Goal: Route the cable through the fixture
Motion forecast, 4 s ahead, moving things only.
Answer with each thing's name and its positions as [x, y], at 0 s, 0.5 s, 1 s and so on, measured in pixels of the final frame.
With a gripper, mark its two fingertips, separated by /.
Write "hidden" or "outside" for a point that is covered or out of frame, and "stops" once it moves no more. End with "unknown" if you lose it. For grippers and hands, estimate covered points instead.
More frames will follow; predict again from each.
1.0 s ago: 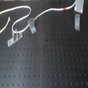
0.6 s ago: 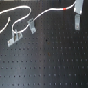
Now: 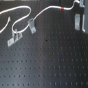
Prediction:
white cable with red marker: [29, 25] [29, 24] [29, 24] [29, 24] [30, 24] [30, 23] [30, 23] stops
robot gripper: [81, 7]/[82, 5] [81, 10]/[81, 8] [79, 11]/[80, 8] [78, 12]/[79, 9] [76, 13]/[77, 10] [74, 14]/[75, 12] [72, 15]/[72, 13] [70, 16]/[71, 13] [68, 16]/[69, 13]

